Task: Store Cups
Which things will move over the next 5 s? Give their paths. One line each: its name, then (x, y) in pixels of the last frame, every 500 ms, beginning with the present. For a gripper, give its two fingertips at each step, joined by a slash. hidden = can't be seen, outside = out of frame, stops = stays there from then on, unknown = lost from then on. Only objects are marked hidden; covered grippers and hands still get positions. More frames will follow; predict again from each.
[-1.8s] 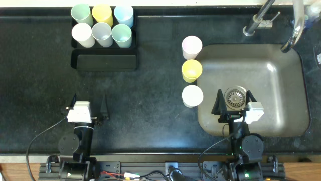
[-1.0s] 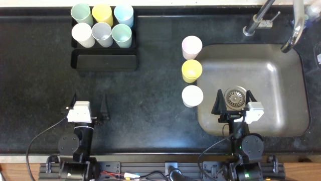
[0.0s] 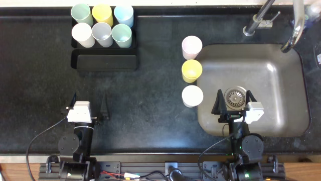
pink cup: (192, 47) (192, 47) (192, 47) (192, 47) (192, 47) (189, 46) (178, 35) (114, 38) (78, 48) stops
robot's left gripper: (76, 93)/(103, 94) (85, 62)/(108, 57) (161, 23)/(185, 21) (162, 39)/(186, 39) (163, 42)/(187, 43) (168, 43)/(188, 43) (176, 39)/(176, 39) (69, 25)/(69, 24) (67, 56)/(67, 56) stops

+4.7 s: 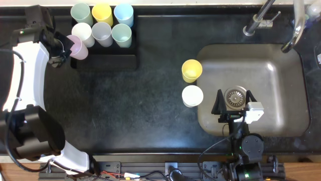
pink cup: (76, 47) (78, 50) (80, 54) stops
yellow cup: (192, 71) (192, 71) (192, 71) (192, 71) (192, 71) (192, 71) (192, 71) (190, 70) (186, 68) (160, 62) (127, 56)
robot's left gripper: (66, 54)/(66, 54) (70, 58)/(70, 58) (67, 64)/(74, 54) (61, 62)/(76, 41) (130, 48)/(154, 39) (163, 63)/(188, 60) (167, 72)/(191, 69) (168, 74)/(191, 71) (178, 69)/(178, 69) (131, 48)/(131, 48) (93, 55)/(93, 55)

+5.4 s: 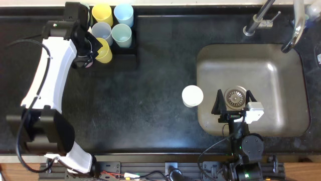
robot's left gripper: (92, 57)/(92, 56) (95, 59)/(95, 59) (89, 66)/(101, 54) (74, 66)/(92, 46) (65, 105)/(83, 86) (73, 88)/(100, 88) (76, 93)/(103, 94) stops

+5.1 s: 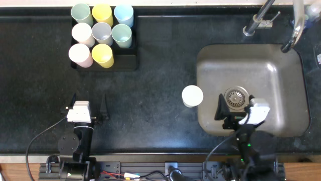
white cup: (192, 96) (192, 96) (192, 96) (192, 96) (192, 96) (190, 93) (130, 38) (130, 46) (129, 53) (128, 58) (125, 58)
robot's right gripper: (223, 97)/(251, 97) (209, 102)/(236, 93) (199, 94)/(221, 80) (197, 97)/(218, 83) (201, 93)/(212, 85) (198, 87)/(199, 87) (141, 31)/(141, 31) (137, 45)/(137, 45) (137, 50)/(137, 50) (137, 52)/(137, 52) (134, 52)/(134, 52)

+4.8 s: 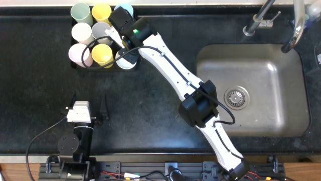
robot's right gripper: (134, 52)/(135, 52) (130, 61)/(139, 45) (130, 61)/(142, 41) (129, 41)/(149, 22) (212, 71)/(244, 71) (251, 60)/(282, 70) (248, 74)/(276, 85) (245, 89)/(272, 99) (247, 89)/(275, 100) (228, 90)/(255, 93) (224, 91)/(251, 92)

